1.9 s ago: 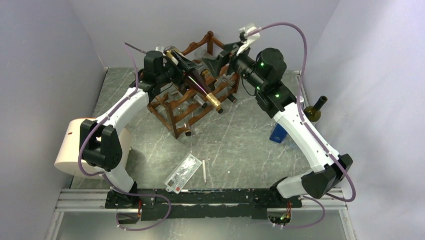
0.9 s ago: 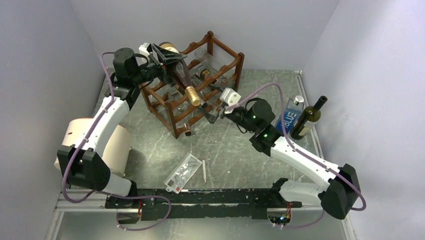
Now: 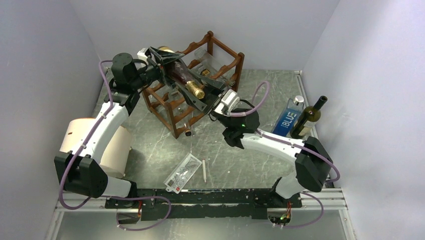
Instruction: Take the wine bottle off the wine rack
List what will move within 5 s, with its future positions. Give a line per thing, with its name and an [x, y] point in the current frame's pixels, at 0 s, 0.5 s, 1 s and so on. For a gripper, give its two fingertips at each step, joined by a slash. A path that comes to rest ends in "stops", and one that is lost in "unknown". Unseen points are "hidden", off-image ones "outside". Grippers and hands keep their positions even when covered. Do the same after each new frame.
rosé bottle with gold foil: [179, 70] [182, 70] [176, 66] [174, 68] [185, 67] [202, 63] [214, 70] [237, 102] [249, 113] [265, 100] [272, 94]
robot's left gripper: [188, 74]/[185, 56] [190, 74]/[186, 55] [187, 72]/[179, 50] [181, 75]/[169, 55] [185, 77]/[173, 59] [181, 71]/[165, 57] [179, 71]/[171, 61] [174, 79]/[176, 72] [171, 87]/[175, 81] [171, 89]/[175, 83] [172, 90]/[176, 84]
robot's right gripper: [177, 81]/[187, 69] [181, 74]/[188, 68] [173, 55]/[181, 49] [163, 59]/[171, 53] [187, 58]/[195, 54] [208, 29]/[216, 28] [205, 35]/[213, 32] [229, 76]/[235, 73] [247, 90]/[254, 89] [269, 75]/[276, 75] [279, 68]/[285, 68]

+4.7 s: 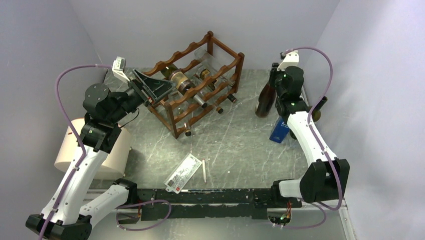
rosé bottle with gold foil: [268, 97] [276, 92] [278, 95] stops
robot's left gripper: [171, 89]/[175, 83] [174, 93]/[178, 87] [177, 96]/[181, 91] [178, 97]/[182, 92] [177, 102]/[182, 97] [167, 102]/[176, 98] [167, 108]/[176, 103] stops
robot's right gripper: [273, 70]/[279, 71] [283, 68]/[289, 69] [284, 73]/[290, 73] [285, 66]/[294, 66] [289, 53]/[306, 54] [241, 61]/[258, 54] [201, 113]/[214, 105] [200, 110]/[211, 106] [198, 107]/[207, 106] [198, 106]/[203, 106] [199, 105]/[203, 105]

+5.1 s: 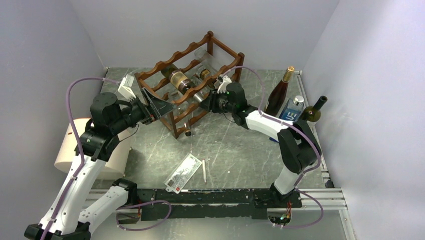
dark bottle with brown label: [184, 84] [185, 85] [185, 84] [185, 84] [186, 85] [186, 86] [186, 87] [184, 86] [184, 86] [188, 89] [196, 97]
robot's left gripper: [166, 110]/[175, 105] [165, 110]/[176, 105] [165, 110]/[175, 105] [161, 110]/[173, 105] [167, 89]/[183, 89] [180, 89]/[195, 92] [181, 94]/[195, 96] [181, 93]/[195, 96] [182, 96]/[194, 98] [183, 98]/[191, 99] [183, 98]/[191, 99]
robot's right gripper: [200, 104]/[204, 104] [200, 105]/[204, 105] [201, 102]/[205, 102] [201, 101]/[205, 101] [202, 106]/[206, 106] [202, 107]/[206, 106] [201, 110]/[205, 110] [196, 106]/[203, 105] [197, 107]/[200, 107] [202, 110]/[206, 109] [212, 117]/[215, 116]

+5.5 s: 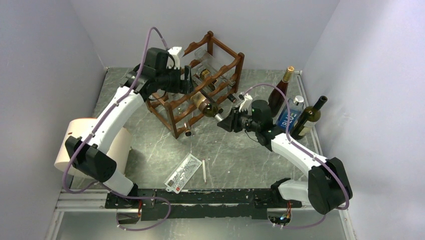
dark bottle with brown label: [205, 105] [205, 105] [205, 102] [206, 104] [207, 106] [209, 109] [223, 121] [238, 133] [255, 131] [265, 126] [265, 130]
robot's left gripper: [179, 87]/[195, 90] [204, 93]/[214, 113] [213, 105]/[211, 124] [216, 100]/[211, 116] [218, 100]/[214, 112] [218, 103]/[213, 115] [231, 118]/[226, 129] [247, 126]/[246, 142] [260, 120]/[268, 138] [271, 117]/[280, 130] [270, 123]/[279, 136]
robot's right gripper: [219, 123]/[223, 123] [221, 124]/[224, 123] [223, 126]/[226, 125] [224, 126]/[227, 125] [226, 128]/[230, 126] [233, 116]/[250, 112] [251, 103]/[271, 100] [258, 105]/[280, 103] [285, 102]/[310, 99] [291, 108]/[317, 106] [292, 112]/[319, 110]

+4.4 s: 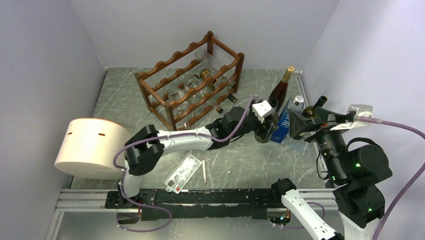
wooden wine rack: [191, 84] [191, 84] [191, 84] [191, 84] [191, 84] [191, 84] [191, 84] [190, 83] [184, 81] stops
clear bottle with black cap: [179, 108] [179, 108] [179, 108] [179, 108] [179, 108] [179, 108] [179, 108] [179, 108] [169, 106] [165, 105] [165, 105]
robot's left gripper: [270, 114]/[280, 128] [269, 123]/[278, 137] [270, 120]/[280, 136] [259, 110]/[272, 128] [196, 112]/[214, 125] [163, 126]/[182, 132] [162, 129]/[182, 134] [156, 131]/[176, 135] stops
robot's right gripper: [291, 108]/[317, 106] [293, 112]/[319, 110] [294, 114]/[320, 112] [296, 111]/[323, 109] [281, 93]/[308, 91] [230, 92]/[251, 86] [199, 107]/[213, 100] [179, 112]/[190, 105] [167, 109]/[178, 102] [161, 108]/[173, 101] [179, 108]/[195, 98]

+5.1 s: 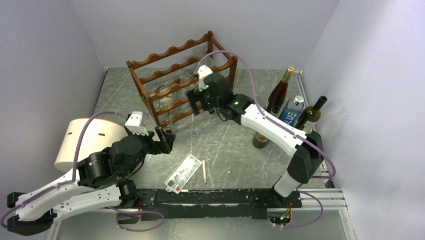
clear glass bottle: [208, 64] [208, 64] [208, 64] [208, 64] [209, 66] [213, 72] [217, 77] [221, 82] [223, 85] stops
robot's left gripper: [155, 132]/[174, 134] [155, 131]/[175, 133] [154, 131]/[175, 133] [155, 130]/[176, 132] [156, 129]/[176, 132] [160, 129]/[180, 132] [166, 129]/[186, 133] [195, 120]/[208, 139] [213, 99]/[219, 117] [221, 90]/[224, 105] [230, 83]/[232, 95]
robot's right gripper: [192, 105]/[209, 95] [218, 92]/[233, 84] [218, 87]/[229, 80] [217, 88]/[226, 82] [219, 87]/[224, 84] [223, 87]/[228, 84] [227, 92]/[232, 89] [229, 96]/[234, 94] [229, 100]/[234, 98] [231, 102]/[236, 100] [232, 103]/[237, 101]

